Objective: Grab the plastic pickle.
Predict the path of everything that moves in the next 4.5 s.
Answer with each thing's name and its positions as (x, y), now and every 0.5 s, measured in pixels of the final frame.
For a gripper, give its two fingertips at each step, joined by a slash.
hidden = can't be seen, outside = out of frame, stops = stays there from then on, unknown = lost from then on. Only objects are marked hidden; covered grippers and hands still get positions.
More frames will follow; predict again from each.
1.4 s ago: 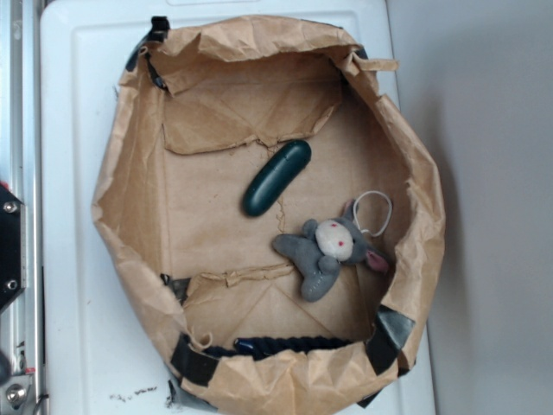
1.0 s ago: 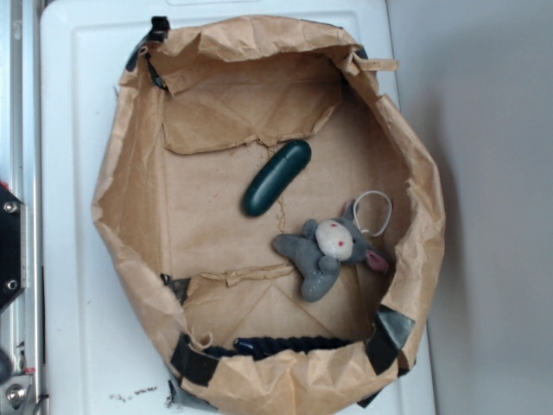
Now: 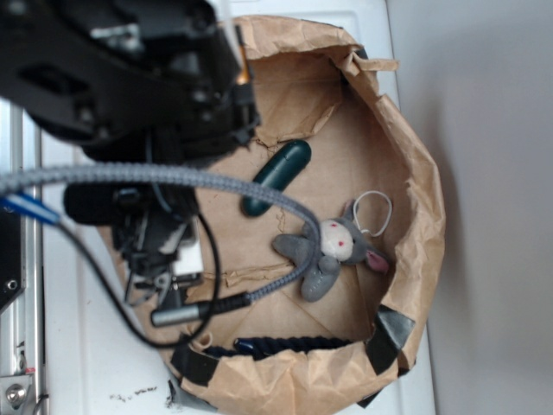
dark green plastic pickle: (276, 177) (276, 177) (276, 177) hidden hidden hidden hidden (270, 184) (277, 182) (251, 177)
robot gripper: (180, 137)/(184, 236) (179, 137)/(183, 236) (233, 135)/(239, 231) (251, 139)/(266, 224) (262, 144)/(282, 218) (261, 150)/(281, 214) (261, 156)/(279, 210) (263, 166)/(279, 203) (270, 168)/(285, 197) (244, 162)/(257, 195)

